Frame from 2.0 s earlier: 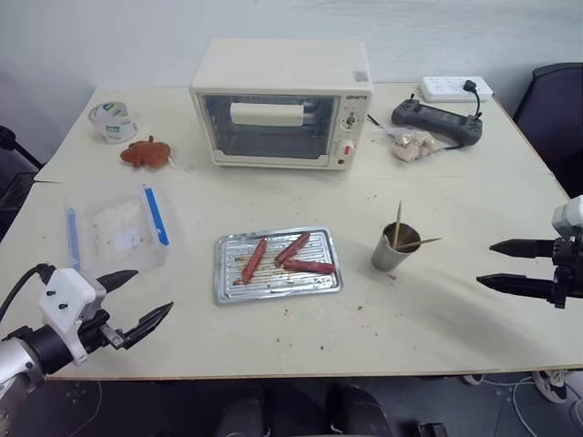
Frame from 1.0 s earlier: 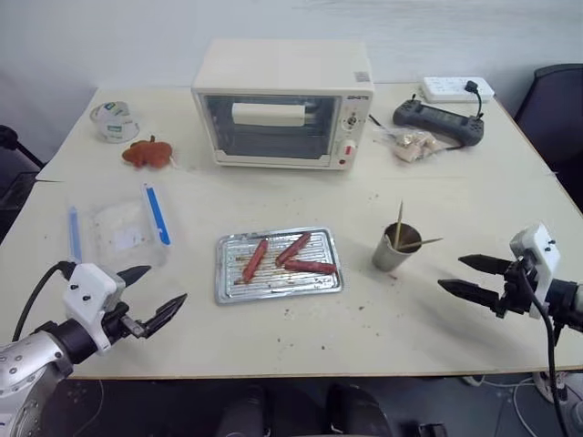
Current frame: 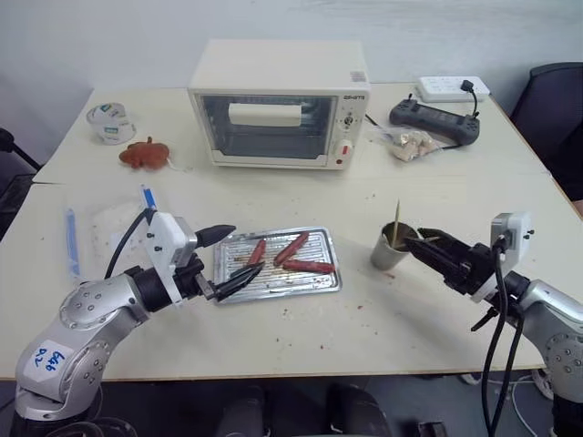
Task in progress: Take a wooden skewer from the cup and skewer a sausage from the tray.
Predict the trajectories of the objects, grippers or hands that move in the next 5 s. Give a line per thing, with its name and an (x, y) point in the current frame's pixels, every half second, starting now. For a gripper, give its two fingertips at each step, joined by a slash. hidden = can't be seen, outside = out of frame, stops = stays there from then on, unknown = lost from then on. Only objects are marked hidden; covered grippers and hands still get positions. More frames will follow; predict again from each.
wooden skewer: (411, 243) (412, 226) (444, 168) (336, 183) (318, 183) (317, 183) (319, 183) (312, 177) (239, 199) (220, 208) (221, 206)
left gripper: (236, 228)/(265, 262) (242, 224)/(271, 260) (259, 219)/(287, 258) (271, 187)/(304, 225) (299, 178)/(321, 203) (310, 178)/(322, 193) (318, 184)/(326, 189) (309, 178)/(316, 184) (236, 200)/(242, 205) (213, 211)/(220, 217) (213, 211)/(219, 217)
right gripper: (417, 229)/(404, 239) (429, 203)/(425, 207) (471, 133)/(468, 137) (363, 140)/(359, 143) (346, 139)/(343, 142) (346, 139)/(343, 142) (348, 137)/(344, 140) (351, 137)/(347, 144) (338, 174)/(320, 201) (307, 223)/(292, 252) (299, 243)/(291, 267)

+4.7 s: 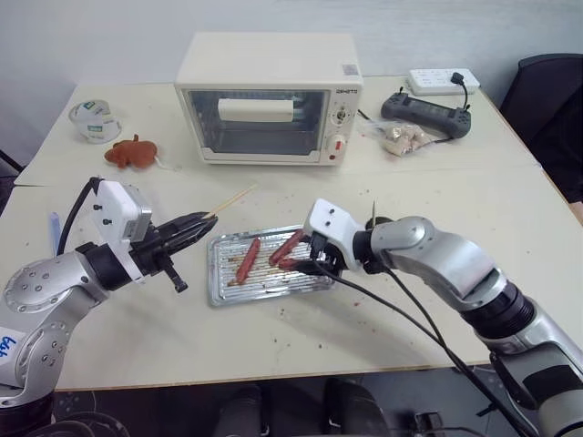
wooden skewer: (220, 208) (221, 205) (223, 203) (224, 202) (226, 200) (225, 200) (232, 219) (251, 239) (257, 241) stops
red sausage: (303, 265) (303, 265) (303, 265) (303, 266) (302, 266) (304, 259) (320, 243) (340, 238) (336, 242) stops
left gripper: (211, 213)/(218, 218) (214, 210)/(220, 215) (216, 207)/(223, 212) (218, 205)/(224, 210) (219, 203)/(225, 208) (219, 202)/(226, 208) (227, 218)/(233, 226) (240, 237)/(245, 247) stops
right gripper: (299, 239)/(291, 265) (298, 245)/(291, 269) (298, 252)/(292, 273) (298, 257)/(293, 273) (298, 259)/(294, 271) (299, 252)/(295, 263) (314, 237)/(311, 249) (335, 231)/(332, 245) (332, 235)/(329, 250) (330, 234)/(327, 249) (329, 232)/(325, 248)

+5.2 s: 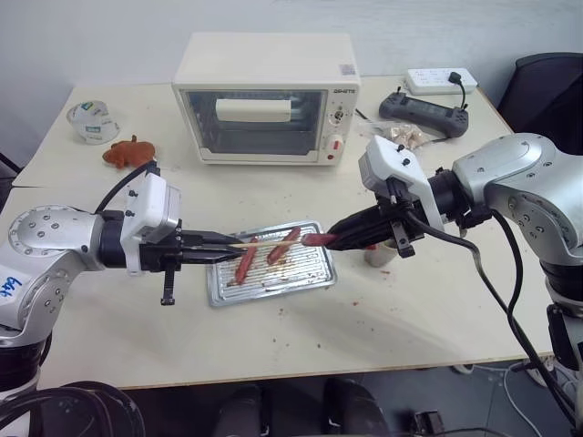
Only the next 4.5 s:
wooden skewer: (258, 244) (258, 245) (258, 245) (257, 244) (266, 242) (276, 241) (286, 239) (267, 230) (185, 234) (104, 237)
red sausage: (332, 239) (332, 239) (332, 239) (334, 240) (332, 240) (329, 240) (328, 239) (310, 219) (210, 218) (111, 218)
left gripper: (243, 240)/(247, 252) (244, 241)/(247, 253) (244, 241)/(248, 253) (242, 239)/(247, 250) (251, 238)/(255, 248) (259, 236)/(262, 246) (269, 236)/(271, 245) (253, 231)/(251, 242) (174, 232)/(176, 237) (96, 233)/(101, 232)
right gripper: (328, 231)/(324, 248) (328, 232)/(325, 248) (328, 232)/(325, 248) (331, 233)/(327, 249) (328, 233)/(325, 248) (325, 232)/(322, 248) (323, 232)/(322, 248) (318, 197)/(321, 226) (319, 176)/(318, 214) (320, 156)/(316, 202)

